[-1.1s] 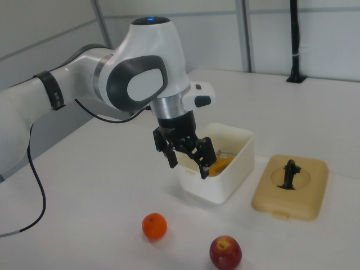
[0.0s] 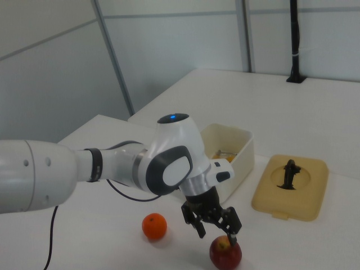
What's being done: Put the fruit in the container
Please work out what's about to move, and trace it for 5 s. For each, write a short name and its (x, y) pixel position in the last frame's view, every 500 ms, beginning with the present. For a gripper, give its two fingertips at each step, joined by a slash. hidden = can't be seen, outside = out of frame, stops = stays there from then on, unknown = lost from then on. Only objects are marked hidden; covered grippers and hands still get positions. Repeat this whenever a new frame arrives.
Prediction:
red apple: (226, 253) (224, 226) (223, 198) (221, 176) (217, 175) (214, 175) stops
orange: (154, 226) (154, 226) (154, 226) (154, 226) (154, 226) (154, 226) (154, 226) (154, 226) (159, 214) (171, 177) (187, 153)
gripper: (233, 242)/(204, 236) (242, 256)/(215, 251) (246, 224)/(221, 216) (231, 173)/(212, 161) (214, 165)/(200, 152) (212, 157)/(198, 143) (184, 180)/(165, 171) (159, 218)/(139, 213) (164, 237)/(147, 234) (172, 198)/(157, 193) (195, 165)/(181, 155)

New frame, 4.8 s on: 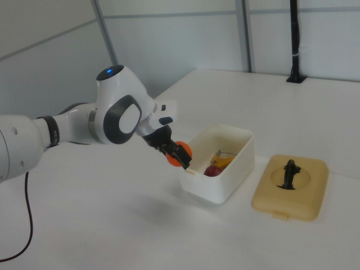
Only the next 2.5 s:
orange: (179, 154) (201, 153) (198, 160) (194, 168) stops
gripper: (188, 167)/(173, 159) (208, 166)/(194, 156) (210, 157)/(195, 144) (204, 177)/(185, 167) (206, 184)/(182, 175) (208, 186)/(184, 176)

